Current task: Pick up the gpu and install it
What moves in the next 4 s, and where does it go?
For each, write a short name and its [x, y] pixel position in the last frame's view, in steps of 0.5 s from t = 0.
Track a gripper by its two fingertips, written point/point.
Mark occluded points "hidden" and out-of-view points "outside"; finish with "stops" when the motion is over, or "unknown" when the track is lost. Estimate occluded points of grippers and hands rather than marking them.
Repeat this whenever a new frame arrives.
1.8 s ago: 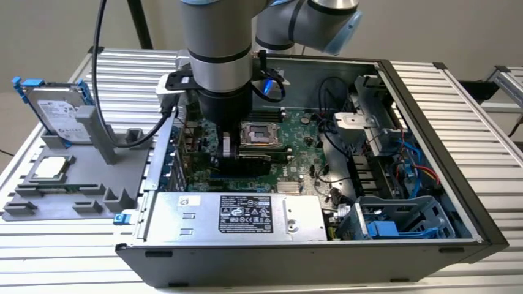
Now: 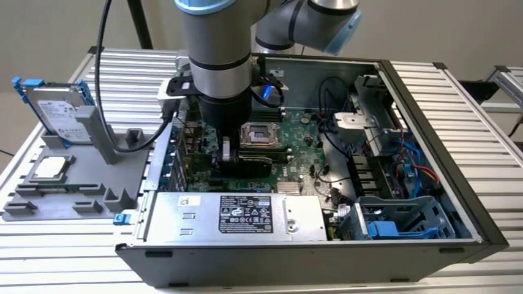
gripper: [233, 165]/[233, 165] [233, 142]/[232, 180] [233, 135]/[232, 173] [233, 128]/[232, 166] [233, 151]/[233, 151] stops

